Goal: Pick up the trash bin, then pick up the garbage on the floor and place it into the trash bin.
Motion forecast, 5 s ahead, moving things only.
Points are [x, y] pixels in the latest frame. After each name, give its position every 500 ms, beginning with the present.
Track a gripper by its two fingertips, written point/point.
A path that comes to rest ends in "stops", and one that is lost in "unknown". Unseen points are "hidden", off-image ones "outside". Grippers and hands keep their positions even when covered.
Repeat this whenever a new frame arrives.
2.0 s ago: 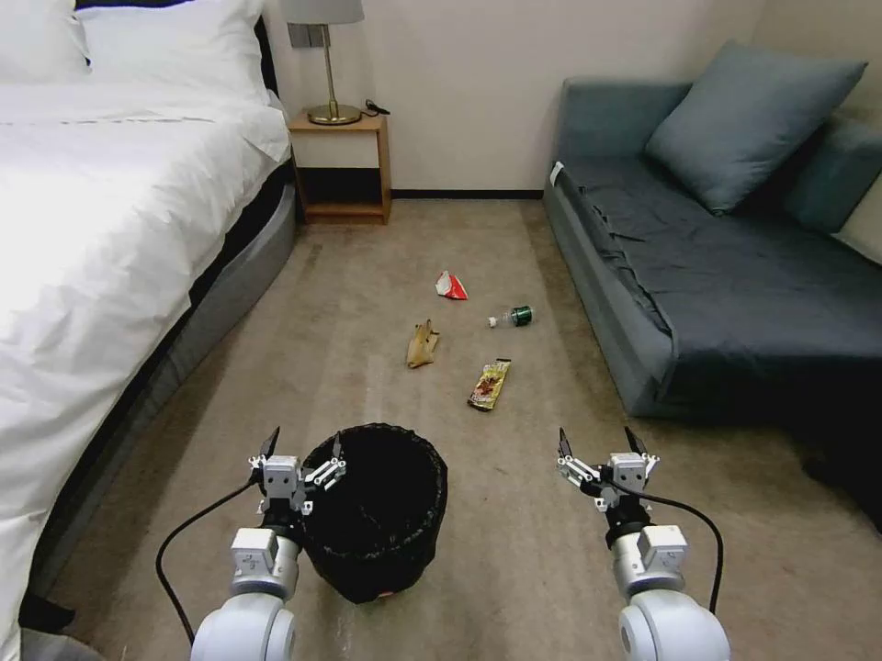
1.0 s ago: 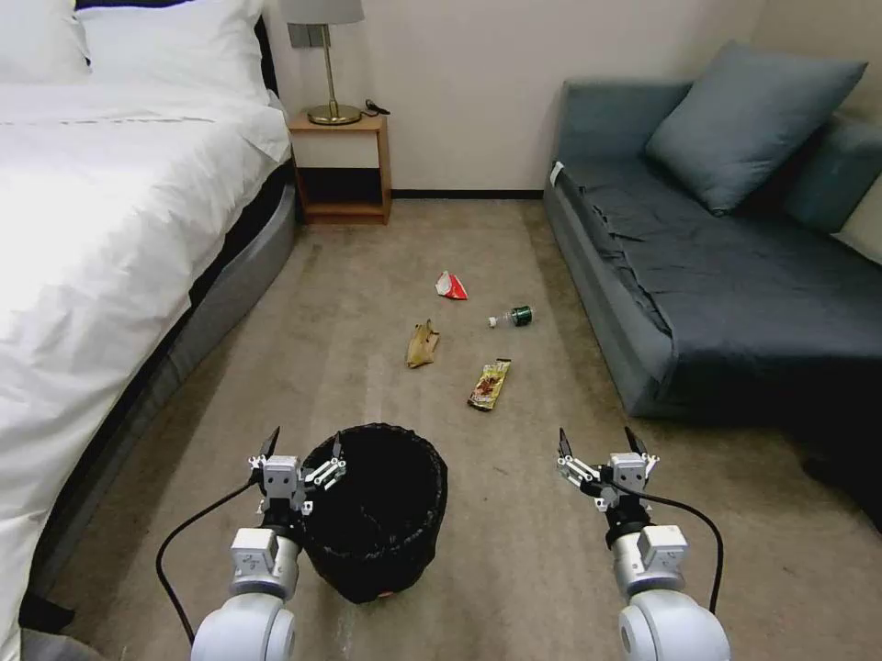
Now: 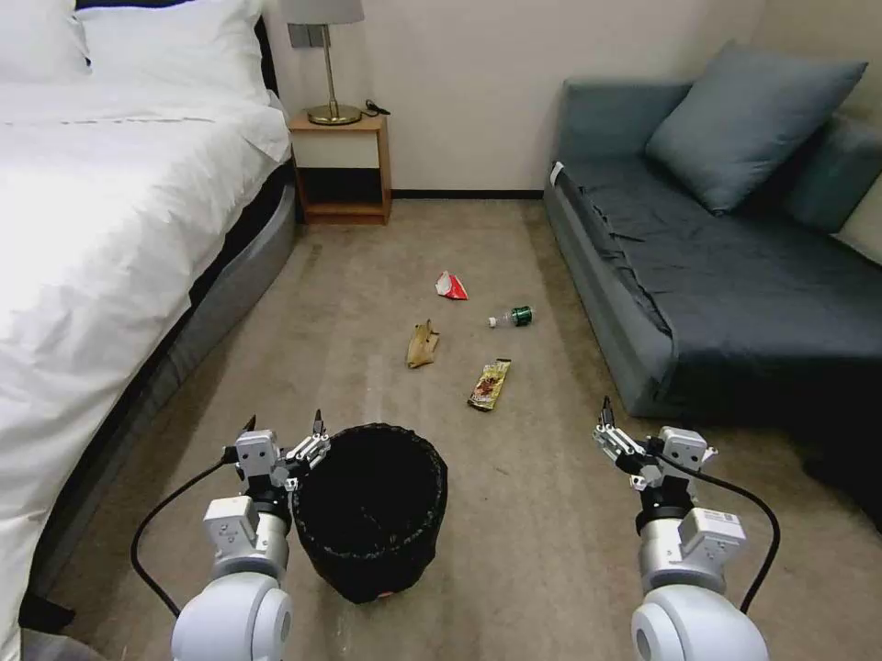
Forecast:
black trash bin: [371, 511] [371, 511] [371, 511] [371, 511] [371, 511] [373, 512] [375, 513] [357, 493] [324, 459] [324, 462] [316, 460]
yellow snack wrapper: [489, 384] [489, 384] [489, 384] [489, 384] [489, 384] [490, 385] [490, 385] [491, 386] [491, 386] [491, 388] [495, 417]
crumpled brown paper bag: [422, 344] [422, 344] [422, 344] [422, 344] [422, 344] [422, 345] [423, 345] [423, 346] [423, 346] [423, 348] [422, 372]
clear plastic bottle with green label: [513, 318] [513, 318] [513, 318] [513, 318] [513, 318] [513, 318] [514, 318] [514, 318] [514, 318] [514, 320] [520, 341]
robot's left gripper: [254, 426]/[320, 417] [239, 453]/[306, 441] [250, 475]/[314, 463] [258, 482]/[319, 471] [278, 495]/[334, 483] [288, 498]/[331, 488] [307, 499]/[321, 495] [295, 482]/[298, 482] [248, 442]/[250, 442] [249, 446]/[252, 446] [242, 445]/[244, 444]
robot's right gripper: [683, 418]/[609, 404] [685, 415]/[610, 401] [686, 414]/[611, 400] [683, 412]/[608, 398] [685, 410]/[611, 396] [686, 408]/[612, 393] [690, 408]/[616, 392] [695, 407]/[621, 389] [675, 404]/[605, 386] [652, 401]/[584, 389] [639, 401]/[571, 391]

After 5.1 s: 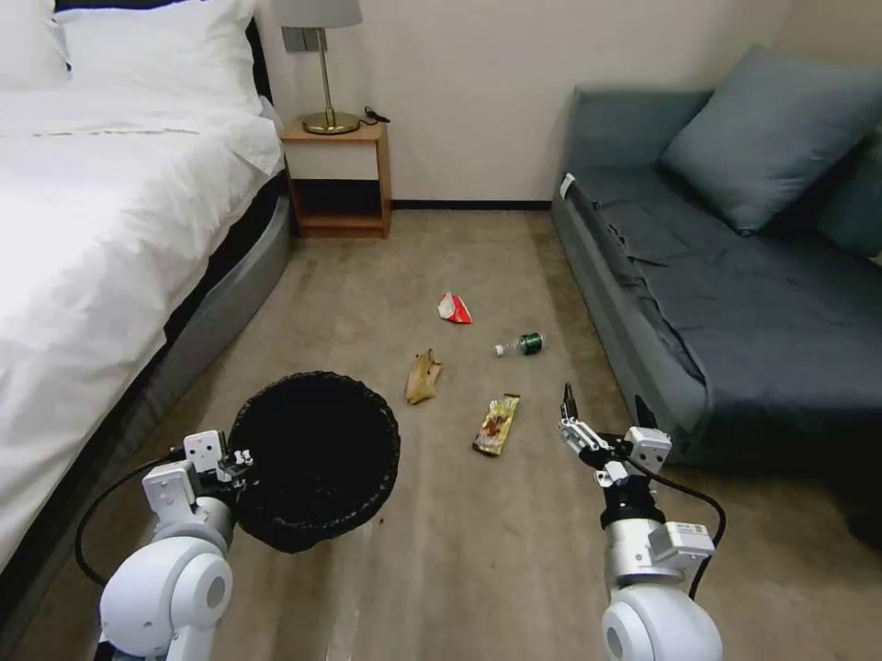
yellow snack wrapper: [496, 424] [501, 471] [506, 518] [507, 523] [507, 523] [507, 523] [507, 523] [505, 523] [495, 520] [484, 517] [482, 490]
crumpled brown paper bag: [422, 377] [420, 415] [418, 453] stops
clear plastic bottle with green label: [521, 346] [527, 377] [533, 409] stops
robot's right gripper: [636, 401]/[569, 391] [630, 402]/[563, 393] [621, 402]/[556, 394] [569, 443]/[516, 433] [527, 521]/[483, 503] [532, 532]/[490, 514] [533, 529]/[493, 512] [527, 529]/[487, 512] [513, 523]/[488, 513] [501, 519]/[498, 518] [503, 504]/[503, 504]

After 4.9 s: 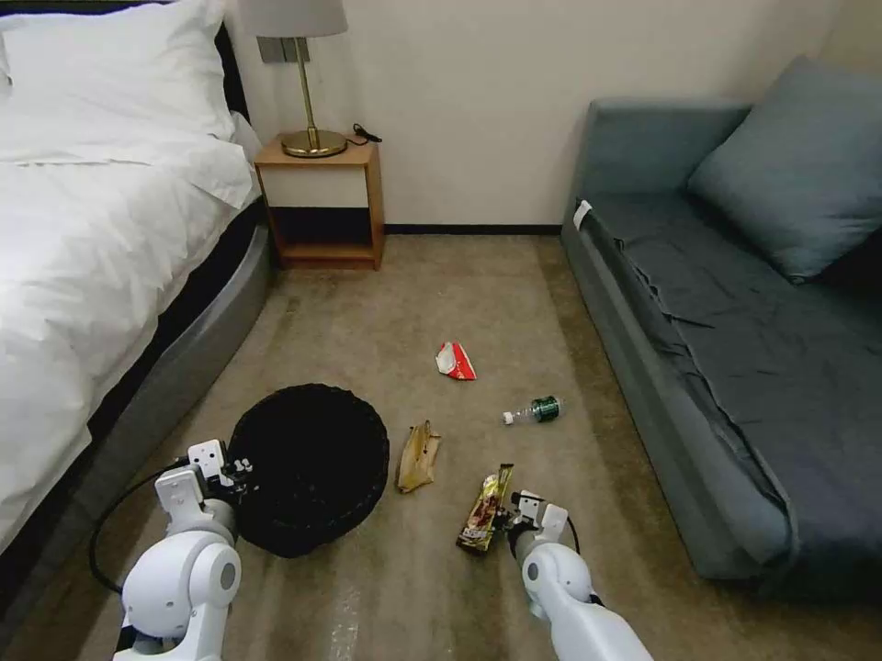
black trash bin: [307, 470] [321, 478] [332, 483] [330, 478] [318, 468] [305, 464] [300, 463] stops
yellow snack wrapper: [485, 509] [470, 412] [343, 446] [327, 486] [313, 482] [298, 478] [294, 477] stops
crumpled brown paper bag: [418, 457] [418, 457] [418, 457] [418, 457] [418, 457] [417, 458] [416, 462] [415, 491] [415, 509] stops
clear plastic bottle with green label: [535, 412] [535, 412] [535, 412] [535, 412] [535, 412] [535, 412] [535, 415] [538, 438] [542, 452] stops
robot's left gripper: [238, 457]/[241, 456] [253, 464]/[256, 463] [266, 466]/[269, 466] [266, 464]/[269, 464] [248, 454]/[251, 453] [234, 452]/[236, 451] [229, 451]/[231, 450] [228, 450]/[230, 449] [229, 453]/[231, 452] [230, 450]/[232, 449] [228, 446]/[230, 445]
robot's right gripper: [498, 514]/[498, 514] [484, 416]/[484, 416] [363, 445]/[363, 445] [369, 468]/[349, 469] [524, 362]/[472, 363] [606, 374]/[530, 371] [599, 386]/[525, 385] [591, 386]/[519, 385] [543, 416]/[486, 413] [471, 495]/[420, 496] [449, 513]/[398, 517]

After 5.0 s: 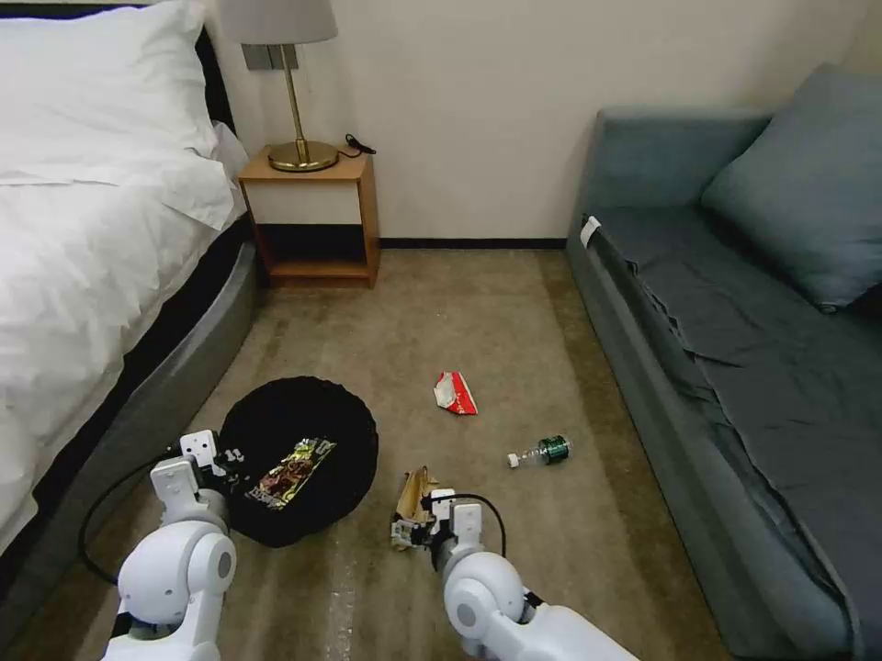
robot's right gripper: [449, 513]/[398, 517] [453, 513]/[403, 520] [455, 511]/[408, 517] [461, 510]/[417, 517] [460, 501]/[424, 507] [443, 500]/[430, 501] [431, 497]/[431, 497] [422, 509]/[409, 513] [423, 504]/[387, 520] [448, 507]/[407, 529] [447, 510]/[418, 525]

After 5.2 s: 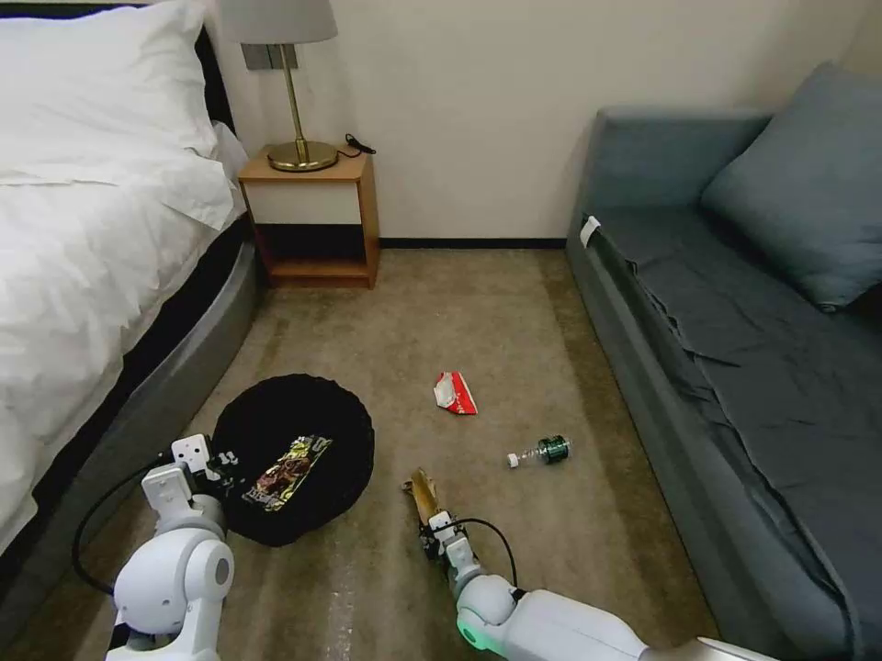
black trash bin: [292, 459] [291, 459] [291, 459] [299, 463] [310, 464] [315, 463] [313, 461] [309, 459] [305, 456] [301, 454] [298, 454]
yellow snack wrapper: [287, 472] [285, 472] [285, 473] [292, 476] [304, 476] [308, 475] [308, 473] [308, 469] [307, 466] stops
crumpled brown paper bag: [426, 508] [430, 503] [442, 477] [481, 372] [377, 406] [326, 453] [318, 465] stops
clear plastic bottle with green label: [542, 452] [542, 452] [542, 452] hidden [542, 452] [542, 452] [542, 452] [542, 452] [542, 452] [545, 473] [549, 493]
robot's left gripper: [222, 448]/[224, 447] [220, 449]/[222, 448] [218, 449]/[221, 448] [229, 452]/[231, 451] [244, 450]/[247, 449] [247, 450]/[249, 449] [244, 449]/[247, 448] [233, 452]/[235, 451] stops
robot's right gripper: [443, 513]/[422, 524] [433, 518]/[433, 518] [451, 493]/[451, 493] [484, 385]/[483, 385] [314, 458]/[314, 458] [327, 456]/[307, 464] [419, 369]/[369, 379] [575, 337]/[508, 336] [605, 395]/[533, 386] [589, 395]/[519, 390] [574, 394]/[508, 391]

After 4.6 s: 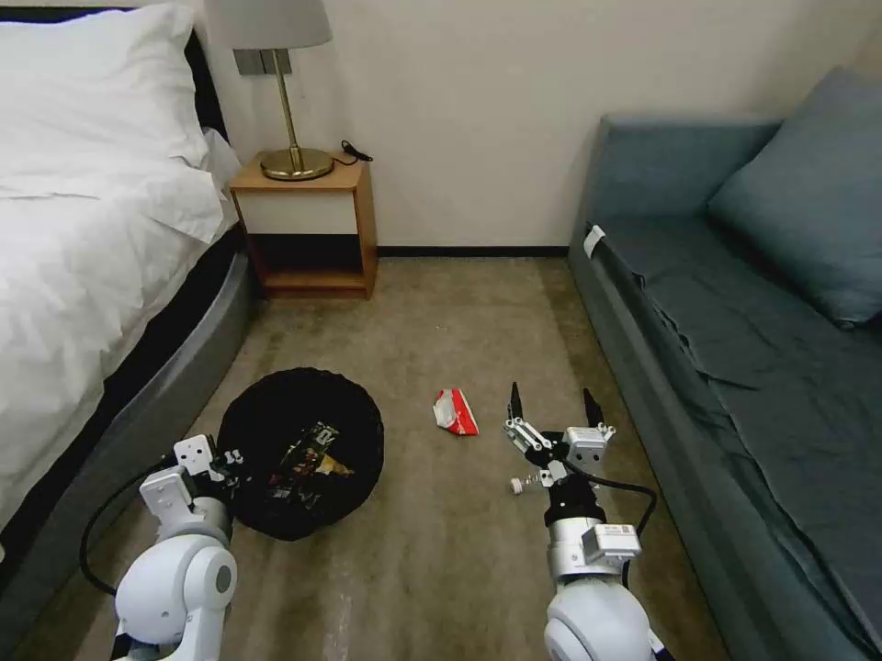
clear plastic bottle with green label: [546, 478] [550, 497] [552, 502] [553, 504] [553, 504] [550, 503] [541, 503] [532, 502] [519, 500] [510, 501] [492, 466]
robot's right gripper: [586, 394]/[517, 389] [567, 394]/[501, 392] [565, 385]/[507, 400] [558, 429]/[535, 472] [552, 473]/[556, 522] [574, 476]/[580, 522] [557, 475]/[560, 520] [545, 480]/[547, 523] [532, 483]/[534, 522] [525, 498]/[526, 513] [514, 471]/[514, 481]

